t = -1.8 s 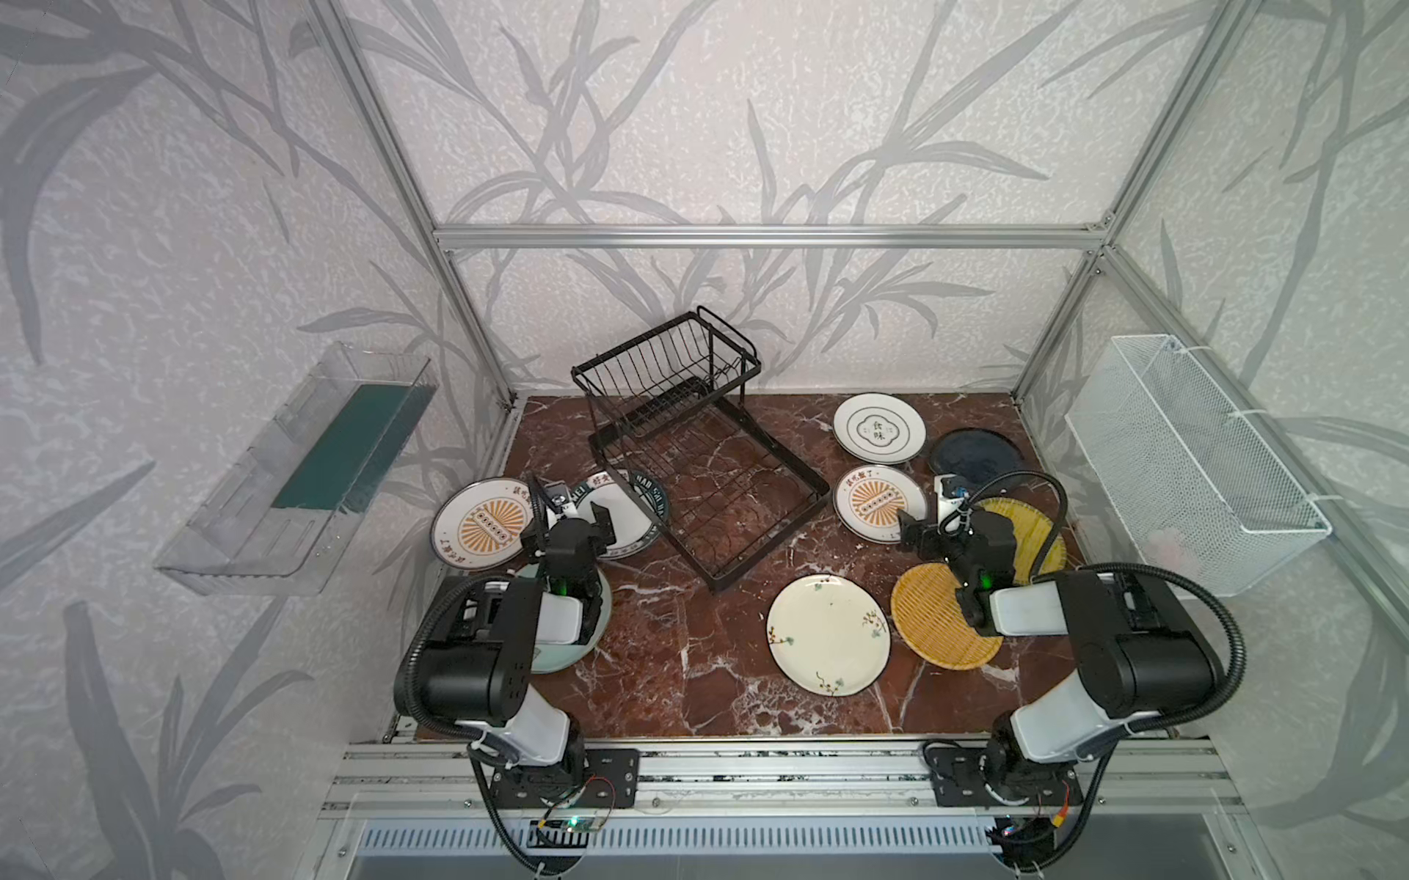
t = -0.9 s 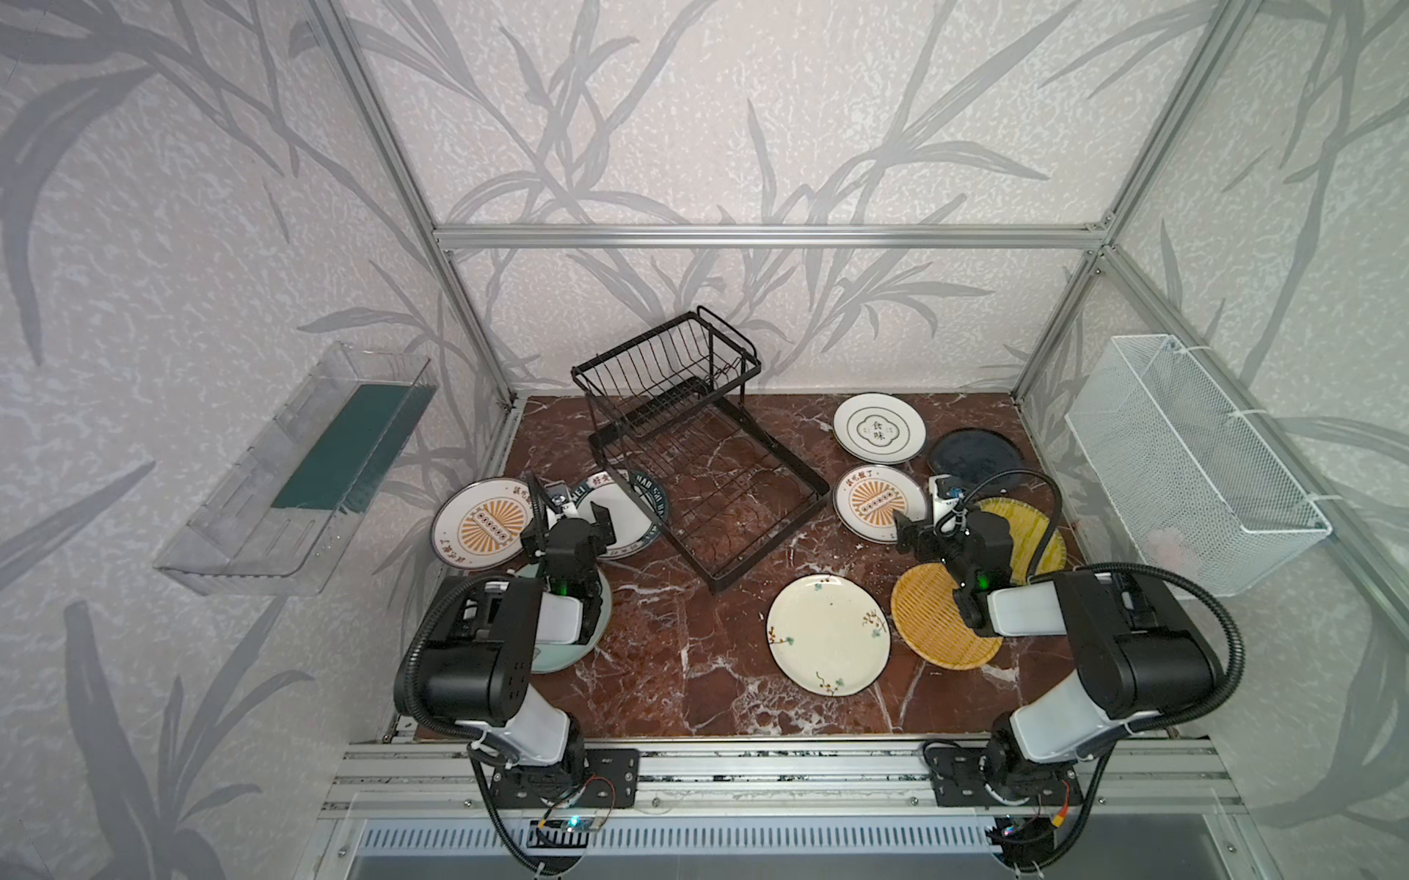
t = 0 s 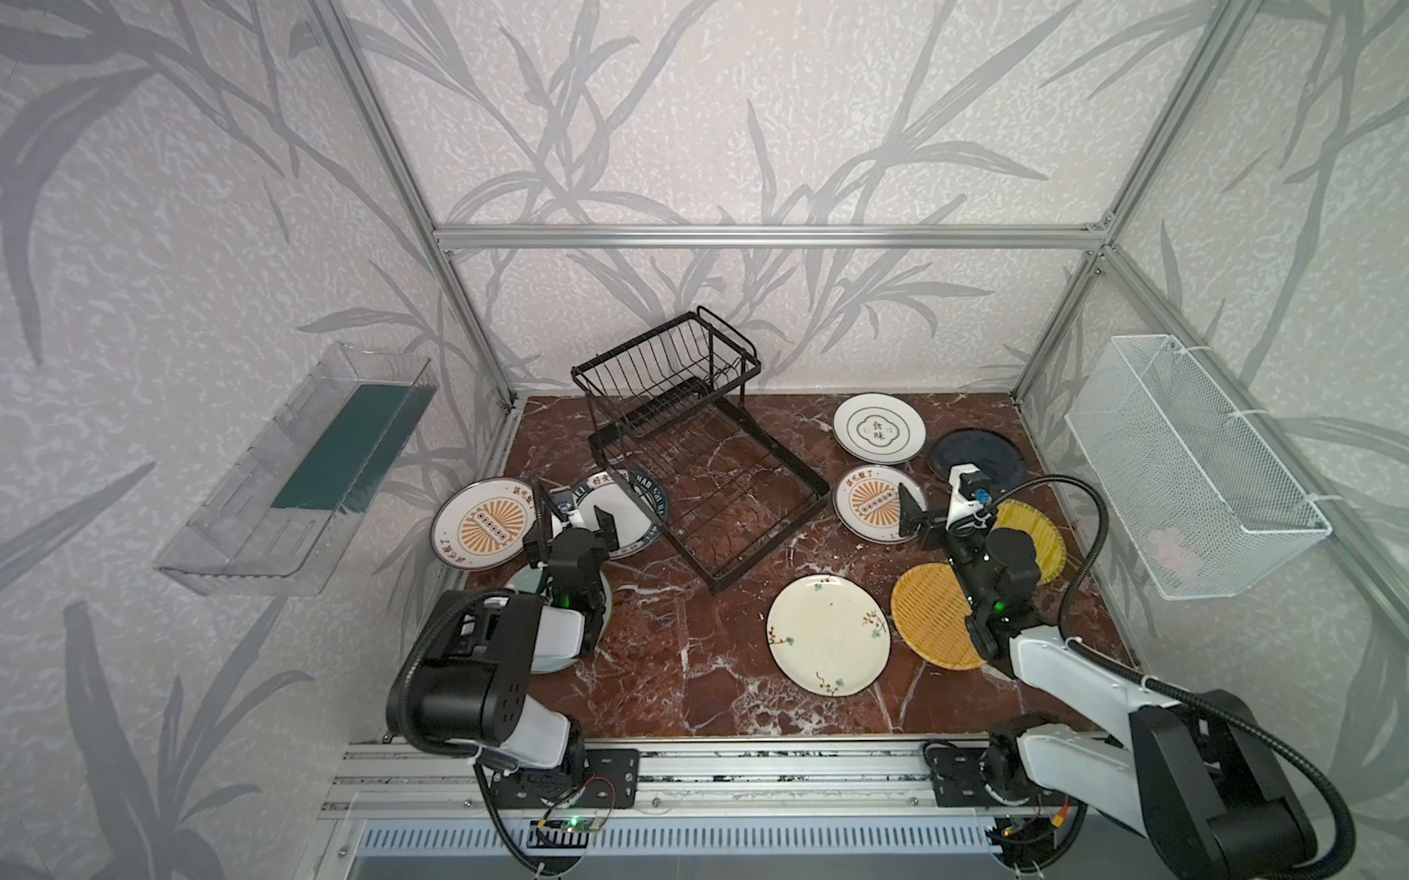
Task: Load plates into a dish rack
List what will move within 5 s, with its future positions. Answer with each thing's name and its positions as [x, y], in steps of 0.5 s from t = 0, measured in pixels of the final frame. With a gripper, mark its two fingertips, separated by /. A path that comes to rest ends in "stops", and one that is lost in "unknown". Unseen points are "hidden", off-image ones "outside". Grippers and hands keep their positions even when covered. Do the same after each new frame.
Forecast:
white plate with orange sunburst: [487, 521] [487, 521] [487, 521] [487, 521] [487, 521] [487, 521] [487, 521] [488, 513] [502, 504] [540, 509] [593, 522]
robot's left gripper: [544, 519]/[598, 508] [524, 500]/[573, 466] [523, 578]/[538, 532] [481, 584]/[478, 547] [471, 586]/[467, 555] [471, 564]/[467, 546] [474, 557]/[474, 556] [477, 553]/[477, 552] [485, 536]/[485, 535] [516, 539]/[516, 539] [553, 554]/[554, 553]
robot's right gripper: [902, 486]/[957, 477] [923, 481]/[961, 499] [872, 479]/[901, 490] [831, 503]/[857, 504] [817, 516]/[839, 513] [817, 515]/[840, 511] [818, 516]/[843, 511] [820, 515]/[845, 511] [817, 507]/[842, 502] [812, 502]/[838, 499] [803, 498]/[830, 496]

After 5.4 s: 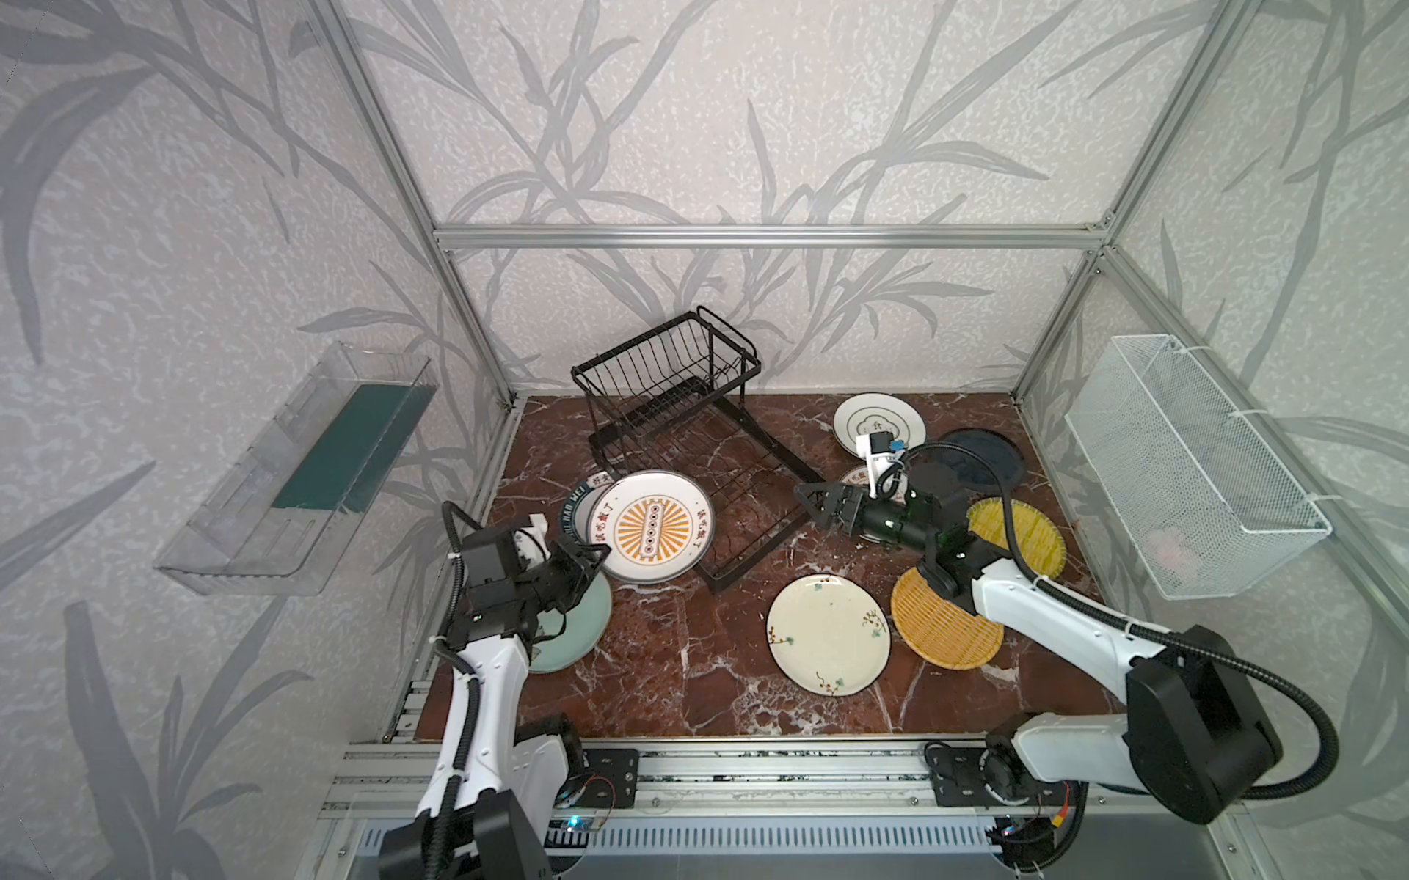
white plate with orange sunburst: [652, 526] [693, 516] [735, 507] [759, 503] [765, 501] [792, 463] [768, 378] [744, 294] [722, 282] [704, 296] [707, 293]
robot's left gripper: [606, 548]/[607, 547] [698, 521]/[698, 520] [718, 513]/[718, 513] [715, 516]/[715, 516] [712, 518]/[716, 514] [648, 486]/[681, 472] [630, 490]/[672, 487] stops
robot's right gripper: [795, 492]/[822, 493] [787, 502]/[809, 506] [790, 504]/[800, 509] [796, 496]/[801, 500] [802, 505]/[804, 506] [852, 463]/[854, 463] [871, 345]/[873, 346] [792, 281]/[795, 281] [755, 270]/[758, 270] [738, 296]/[740, 295] [740, 292]/[742, 291]

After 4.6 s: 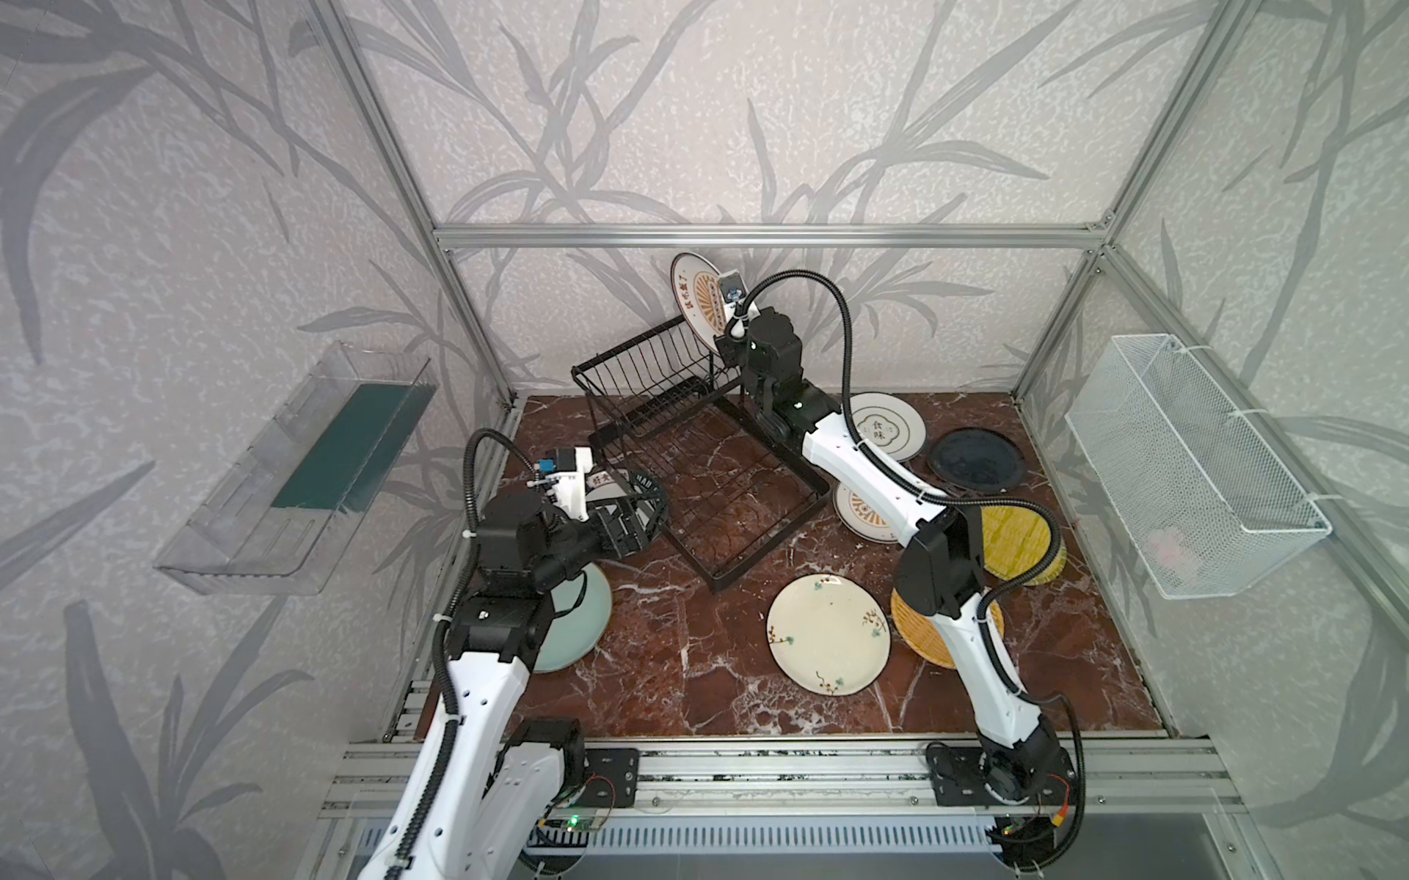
robot's left gripper: [630, 500]/[668, 497] [629, 499]/[666, 496] [627, 499]/[664, 495] [626, 498]/[662, 493] [626, 498]/[662, 493] [625, 496]/[661, 492] [624, 497]/[659, 492] [615, 506]/[651, 492] [578, 609]/[597, 559] [571, 654]/[579, 598] [579, 664]/[585, 612]
robot's right gripper: [738, 300]/[740, 299] [742, 288]/[744, 287] [745, 295]/[748, 294] [742, 306]/[744, 305] [739, 313]/[741, 313] [733, 312]/[747, 307] [722, 313]/[761, 297] [739, 322]/[796, 300] [786, 395]/[845, 378] [795, 454]/[849, 438] [783, 472]/[836, 455]

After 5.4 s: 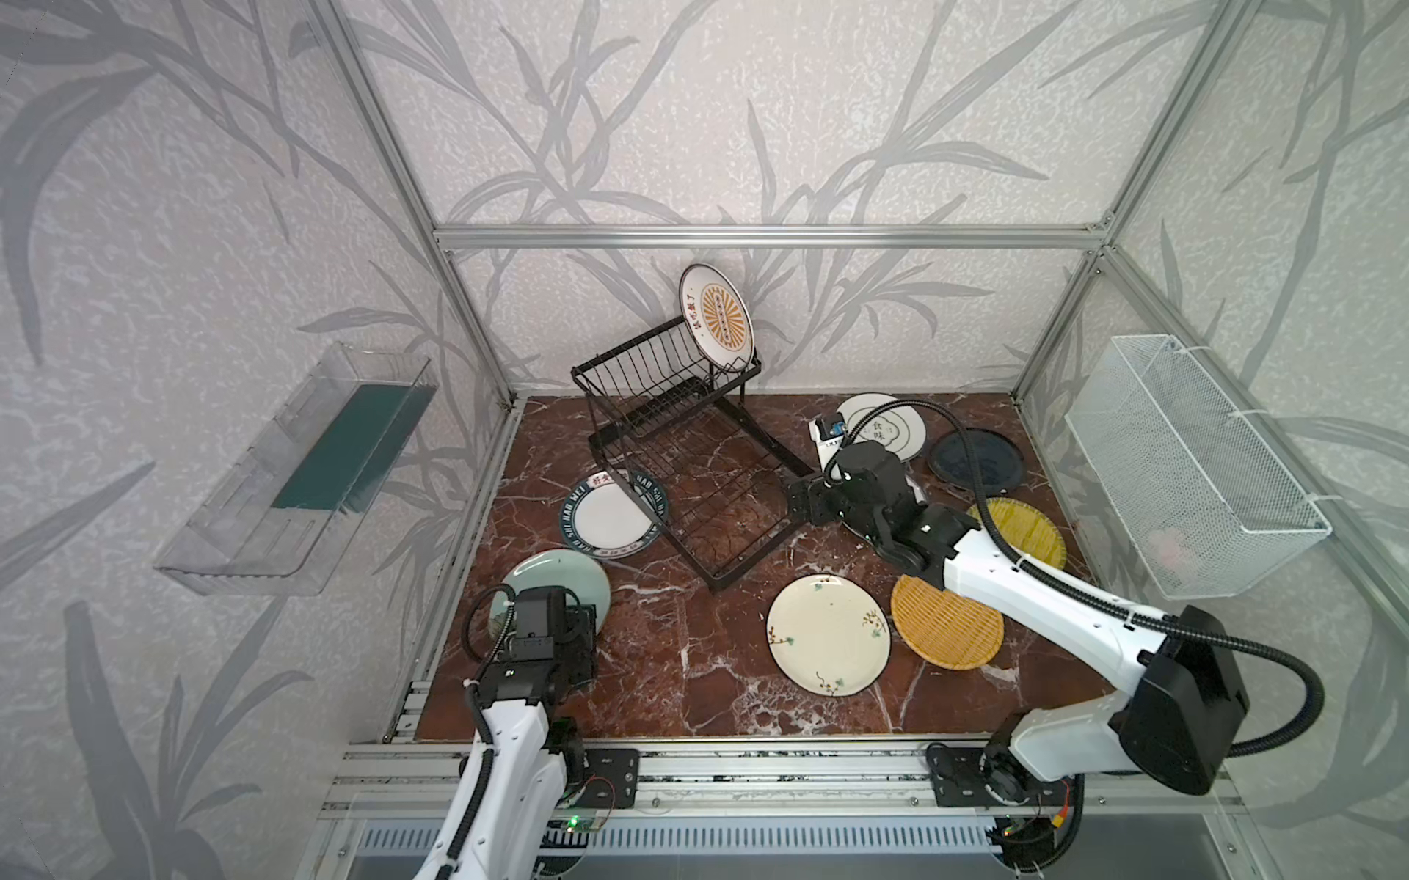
mint green flower plate: [550, 607] [539, 596] [533, 579] [517, 590] [510, 591] [506, 571] [518, 541] [567, 525] [630, 510] [676, 506] [698, 498]
robot's left gripper: [594, 649]/[593, 611] [584, 634]/[581, 617] [558, 615]/[557, 614] [528, 631]/[528, 631] [500, 629]/[500, 629] [502, 611]/[502, 610] [498, 574]/[498, 574] [536, 556]/[536, 556] [587, 539]/[587, 539] [628, 533]/[628, 533] [650, 521]/[650, 521]
robot's right gripper: [781, 479]/[833, 462] [777, 487]/[828, 469] [776, 489]/[828, 471] [772, 493]/[824, 473] [770, 495]/[821, 476] [768, 499]/[817, 480] [758, 497]/[807, 478] [760, 484]/[808, 470] [764, 481]/[809, 473] [756, 479]/[796, 475] [741, 479]/[770, 483]

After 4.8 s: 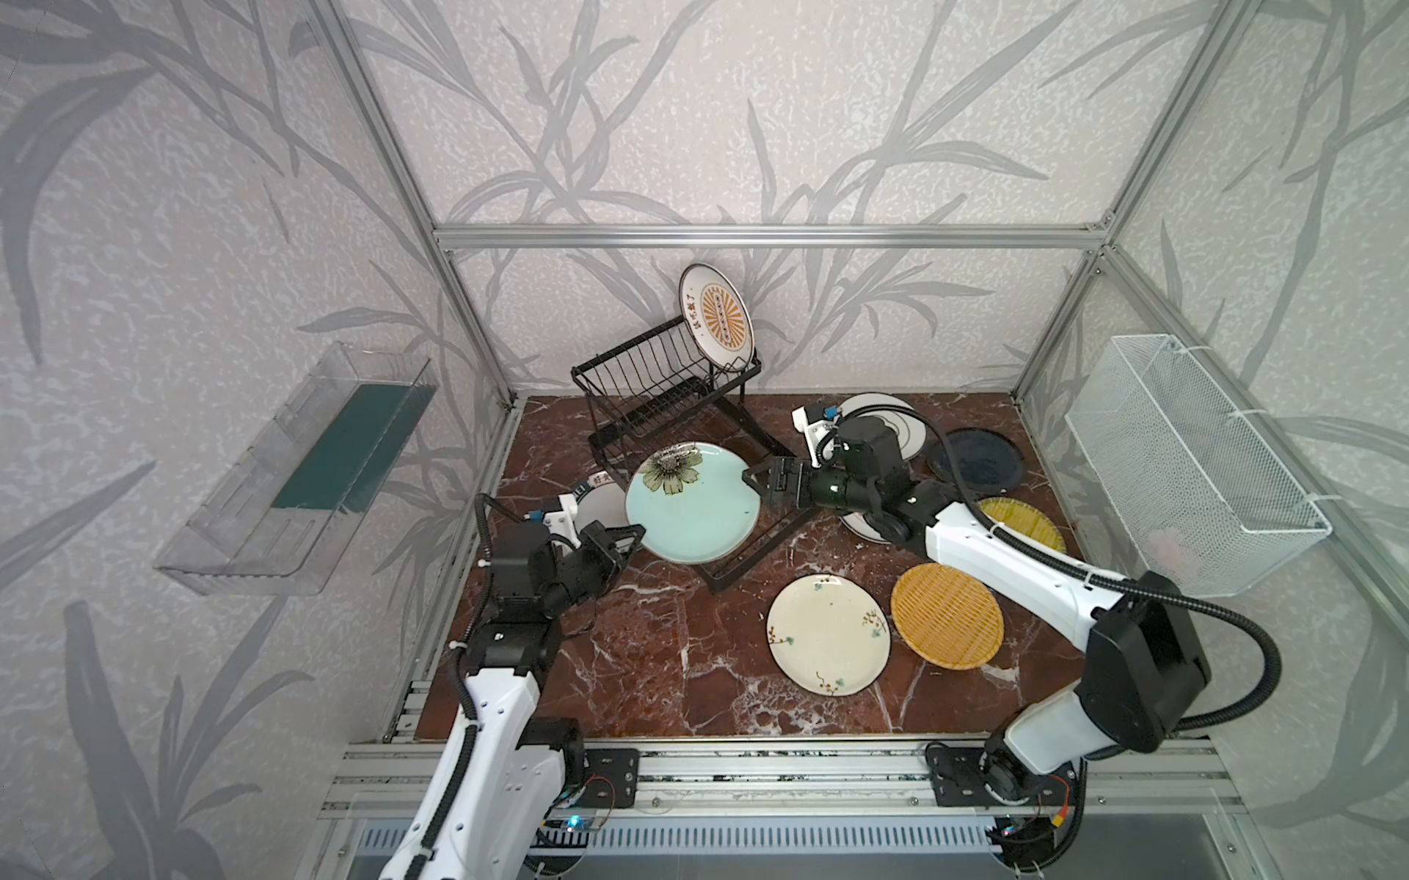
mint green flower plate: [694, 502] [704, 493] [704, 493] [753, 504] [818, 459] [764, 350] [702, 301] [678, 280] [701, 292] [697, 304] [696, 305]
robot's left gripper: [645, 529]/[645, 529] [657, 519]/[657, 519] [658, 520]/[658, 520] [648, 517]/[674, 495] [662, 470]/[688, 458] [654, 461]/[685, 463] [631, 463]/[666, 465] [623, 456]/[655, 455] [623, 453]/[652, 451] stops
robot's right gripper: [746, 475]/[779, 476] [739, 479]/[756, 484] [745, 484]/[748, 486] [795, 500]/[797, 501] [867, 462]/[870, 463] [826, 348]/[829, 347] [731, 291]/[735, 290] [705, 272]/[708, 271] [730, 280]/[733, 279] [726, 292]/[729, 291] [722, 291]/[726, 289]

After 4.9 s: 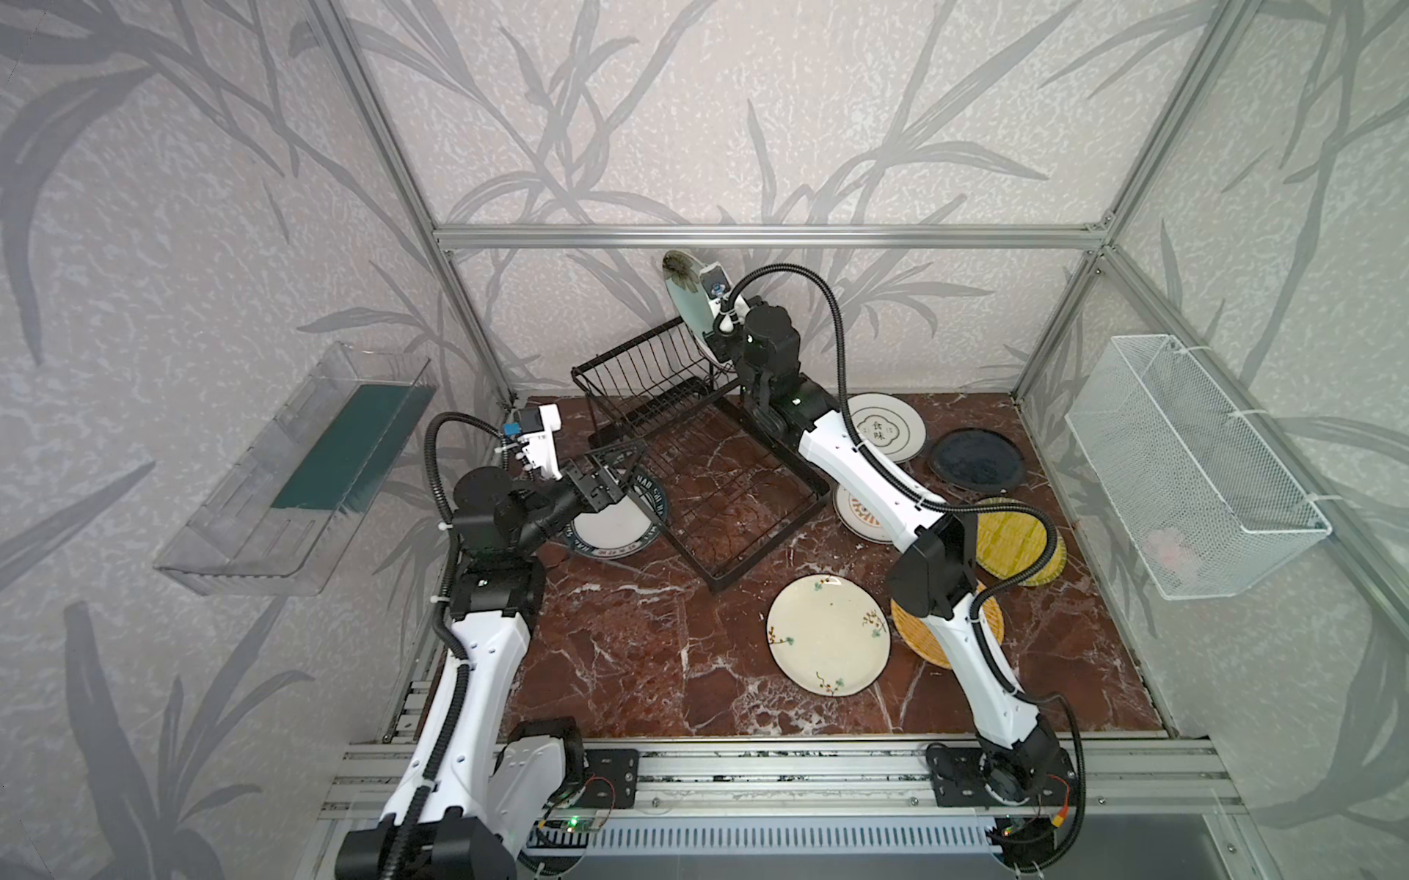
robot's left gripper: [620, 449]/[645, 445] [620, 449]/[644, 444] [618, 447]/[642, 442] [617, 446]/[640, 441] [617, 445]/[640, 440] [614, 446]/[636, 438] [592, 481]/[620, 457] [583, 572]/[597, 531] [594, 563]/[598, 535] [597, 556]/[599, 537] [598, 548]/[598, 537]
robot's right gripper: [723, 291]/[726, 289] [723, 304]/[726, 303] [722, 314]/[725, 312] [721, 309]/[730, 303] [720, 295]/[735, 288] [717, 280]/[746, 267] [717, 305]/[779, 274] [777, 421]/[834, 395] [789, 507]/[837, 486] stops

